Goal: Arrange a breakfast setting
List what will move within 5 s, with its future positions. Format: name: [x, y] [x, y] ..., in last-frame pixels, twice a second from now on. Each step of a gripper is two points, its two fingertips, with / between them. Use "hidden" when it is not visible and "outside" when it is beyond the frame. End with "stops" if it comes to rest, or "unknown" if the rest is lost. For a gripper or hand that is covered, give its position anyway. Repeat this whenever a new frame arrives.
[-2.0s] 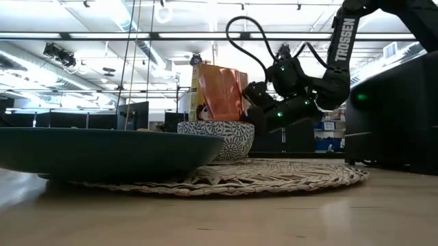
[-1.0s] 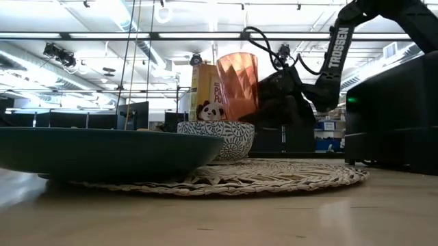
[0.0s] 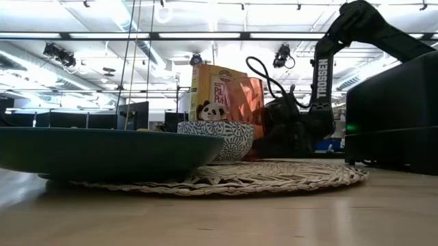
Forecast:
yellow Panda Puffs cereal box: [218, 111] [218, 111] [218, 111] [218, 111] [218, 111] [218, 111] [218, 111] [218, 111] [218, 111] [218, 92] [217, 62]
robot's left gripper: outside outside outside outside outside outside [174, 32]/[183, 25] [187, 64]/[196, 61] [192, 87]/[200, 84] [199, 95]/[207, 93] [205, 66]/[205, 66]
robot's right gripper: [248, 142]/[225, 147] [256, 136]/[230, 144] [266, 130]/[237, 139] [268, 123]/[245, 134] [281, 129]/[262, 137] [287, 84]/[278, 93] outside/[288, 24] outside/[293, 13] outside/[283, 18] outside/[278, 4] outside/[270, 4]

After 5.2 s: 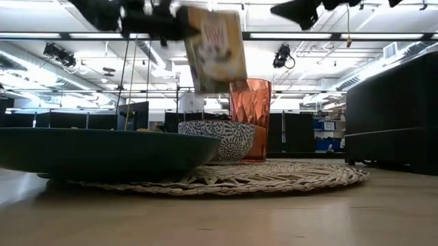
yellow Panda Puffs cereal box: [216, 50] [220, 1] hidden hidden hidden hidden hidden hidden hidden [359, 0] [372, 3]
robot's left gripper: [200, 29]/[200, 29] outside outside outside outside outside outside outside outside [160, 28]/[150, 11] [169, 56]/[163, 42]
robot's right gripper: outside/[269, 12] outside/[258, 6] outside outside outside outside outside outside outside outside outside

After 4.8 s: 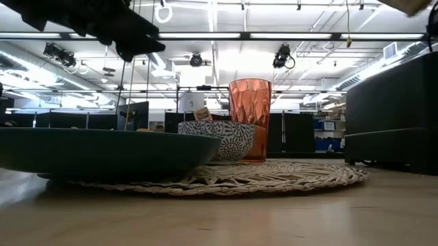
yellow Panda Puffs cereal box: [404, 0] [325, 7] [315, 30] [312, 38] [310, 46] [308, 47] [307, 45] [302, 40] [298, 36] [295, 42] [291, 36]
robot's left gripper: [164, 48]/[157, 33] [171, 61]/[165, 48] [164, 51]/[159, 41] [163, 45]/[158, 34] [162, 49]/[157, 38] [162, 49]/[157, 38] [162, 49]/[157, 38] [161, 50]/[157, 37] [163, 46]/[159, 33] [162, 41]/[156, 27] [162, 41]/[156, 26]
robot's right gripper: outside outside outside/[357, 10] [346, 9]/[341, 26] [343, 11]/[337, 28] [336, 9]/[330, 24] [335, 9]/[328, 23] [329, 0]/[321, 13] outside/[317, 6] outside/[314, 11] outside/[310, 9]

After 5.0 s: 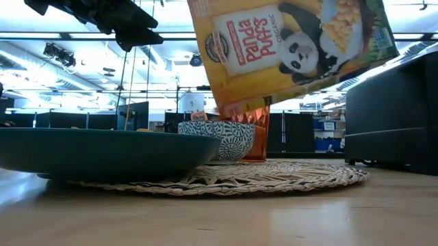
yellow Panda Puffs cereal box: [291, 36] [302, 44] [312, 42] [320, 31] [324, 36] [321, 30] [314, 15] [308, 0] [292, 0] [277, 0] [265, 0]
robot's left gripper: [162, 41]/[156, 26] [162, 41]/[156, 26] [162, 40]/[155, 25] [165, 33]/[158, 17] [165, 24]/[156, 7] outside outside outside outside outside outside
robot's right gripper: outside/[310, 9] [320, 1]/[314, 12] outside/[334, 10] outside/[338, 10] [348, 1]/[341, 15] outside/[346, 9] outside outside outside outside outside

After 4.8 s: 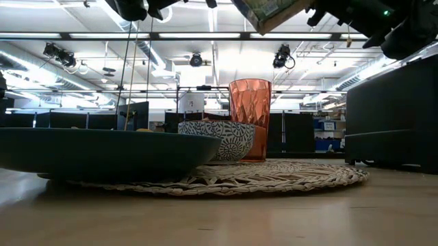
yellow Panda Puffs cereal box: [268, 0] [260, 0] [224, 28] [222, 69] [230, 107] [228, 108] [226, 109] stops
robot's left gripper: outside outside outside [212, 89]/[215, 88] [219, 96]/[222, 95] [207, 107]/[210, 105] [182, 100]/[188, 98] [164, 52]/[163, 41] outside outside outside
robot's right gripper: outside outside [280, 19]/[289, 32] [275, 22]/[280, 39] [276, 24]/[280, 41] [276, 34]/[279, 50] [272, 27]/[275, 43] [272, 25]/[274, 40] [272, 7]/[273, 29] outside/[252, 10] outside/[232, 14]

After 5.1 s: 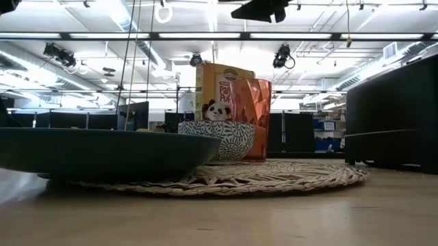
robot's right gripper: outside/[232, 16] [216, 3]/[229, 18] outside/[229, 12] outside outside outside outside outside outside outside outside

